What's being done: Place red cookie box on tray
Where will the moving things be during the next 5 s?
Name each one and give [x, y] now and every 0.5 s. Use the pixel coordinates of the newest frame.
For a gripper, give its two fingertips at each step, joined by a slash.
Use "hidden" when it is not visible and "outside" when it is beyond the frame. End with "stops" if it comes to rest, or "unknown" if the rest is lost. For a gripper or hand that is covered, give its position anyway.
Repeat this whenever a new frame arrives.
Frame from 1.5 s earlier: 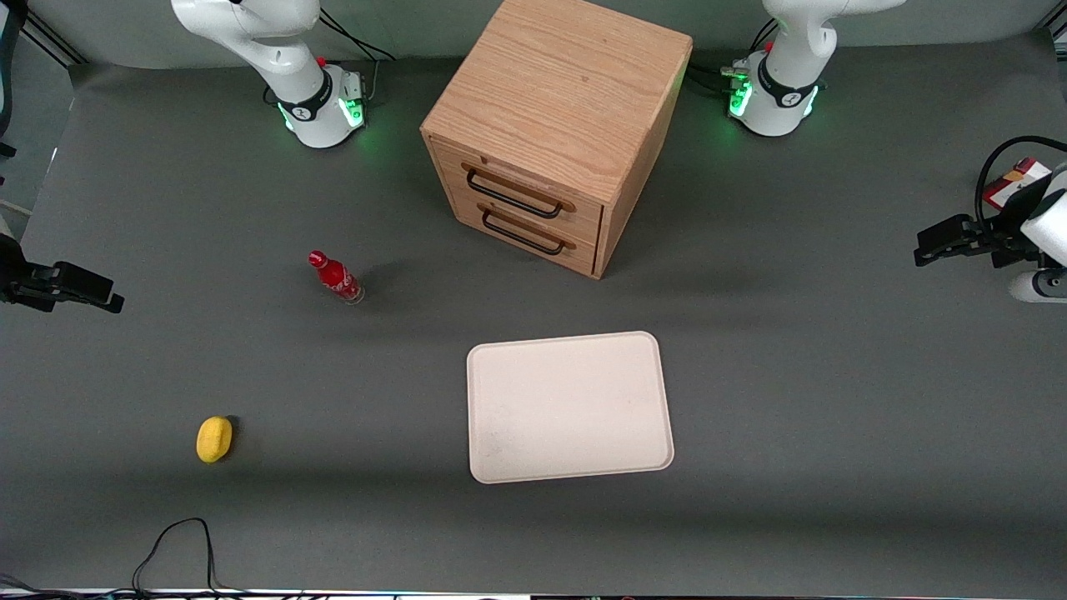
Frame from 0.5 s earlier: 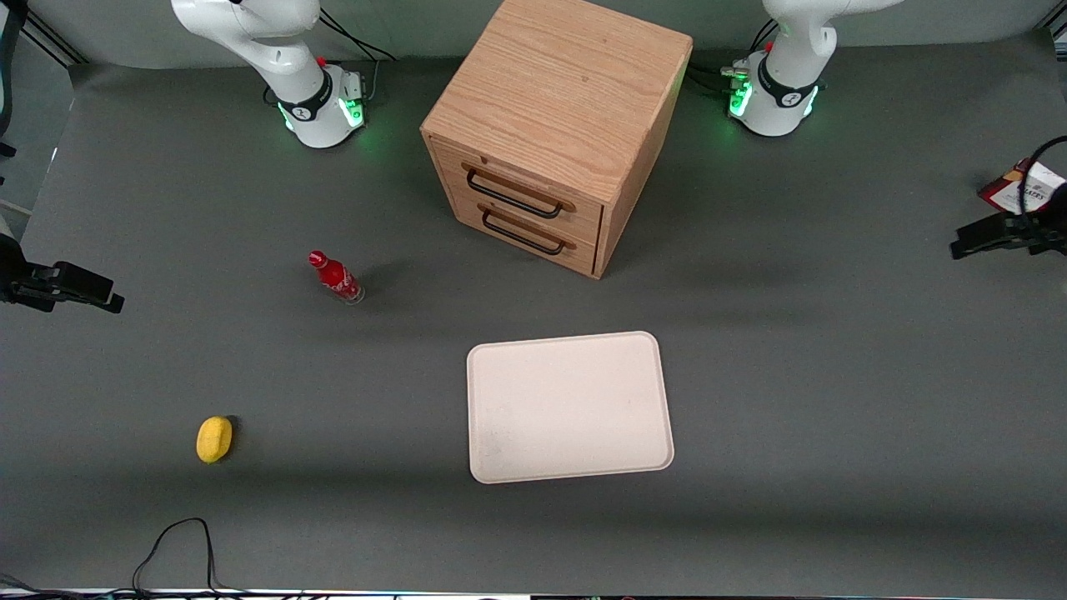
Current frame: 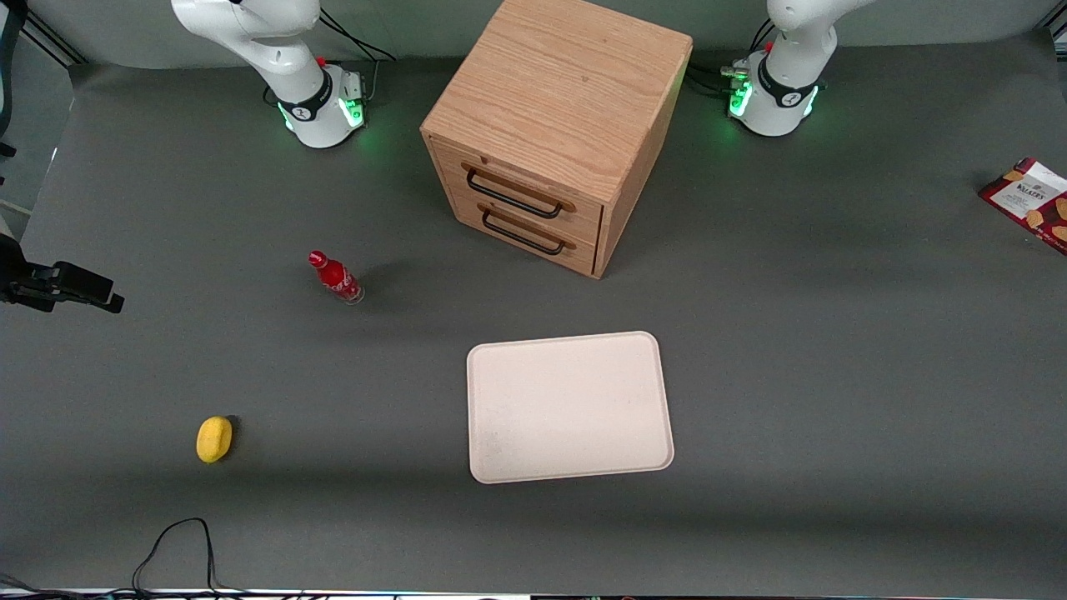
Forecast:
gripper: outside outside outside outside outside outside outside outside [1065, 226]/outside outside outside

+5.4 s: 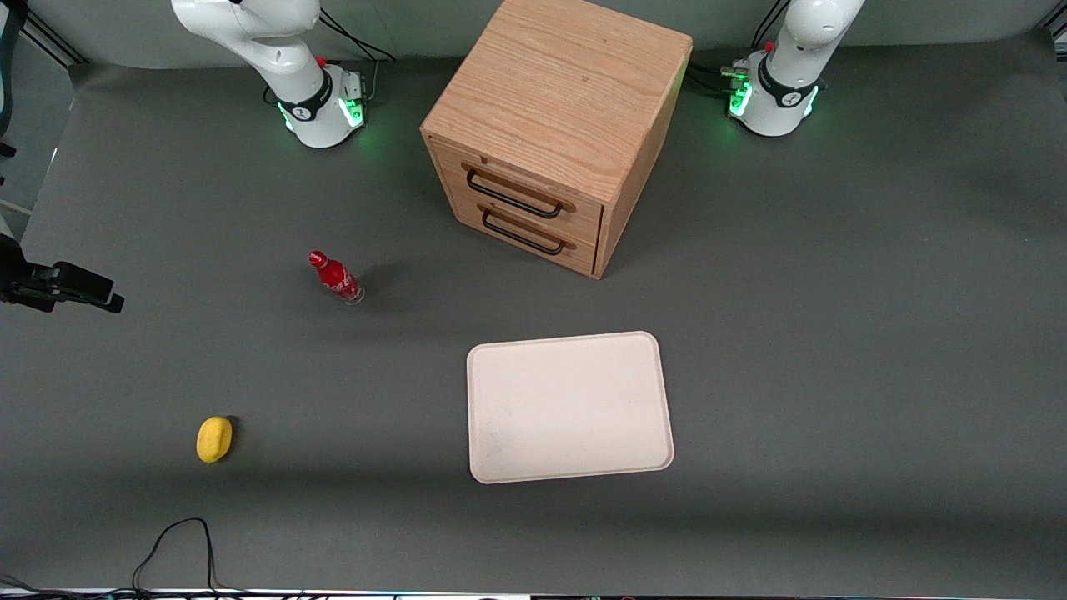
red cookie box: hidden hidden [1032, 300] [880, 309] [752, 300] [684, 337] [656, 383] [649, 400] stops
gripper: outside outside [1052, 305]/[1054, 304] [873, 323]/[875, 323] [745, 300]/[747, 300] [684, 340]/[687, 340] [654, 394]/[656, 394] [651, 409]/[653, 409] [648, 412]/[672, 413] [652, 393]/[706, 394] [758, 327]/[827, 322]

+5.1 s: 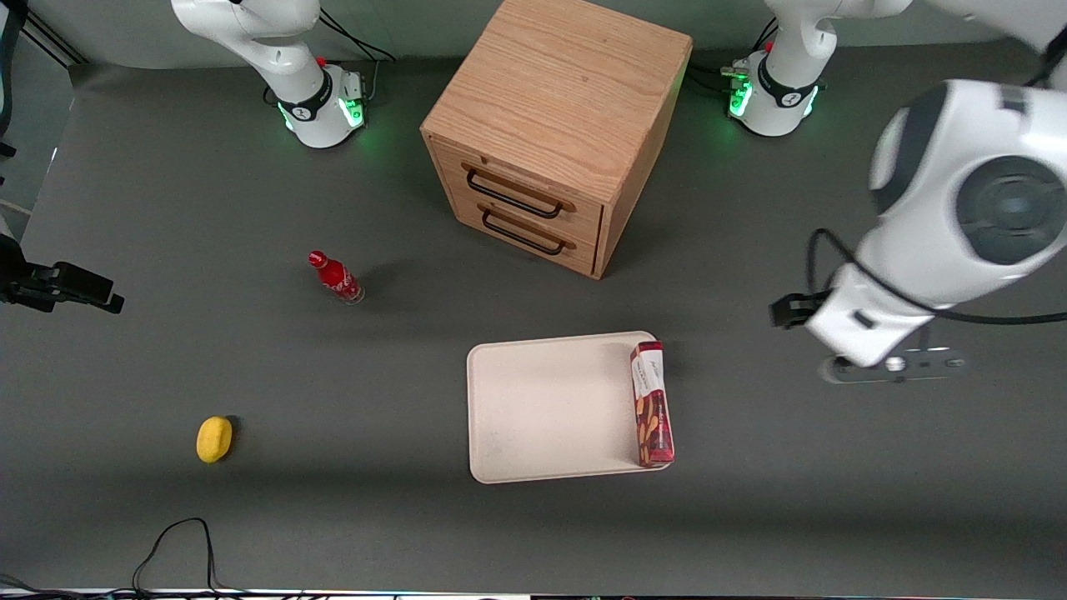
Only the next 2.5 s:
gripper: [789, 323]/[859, 317] [866, 314]/[934, 308] [887, 318]/[954, 309] [905, 312]/[971, 301] [896, 295]/[962, 287] [897, 285]/[964, 279]

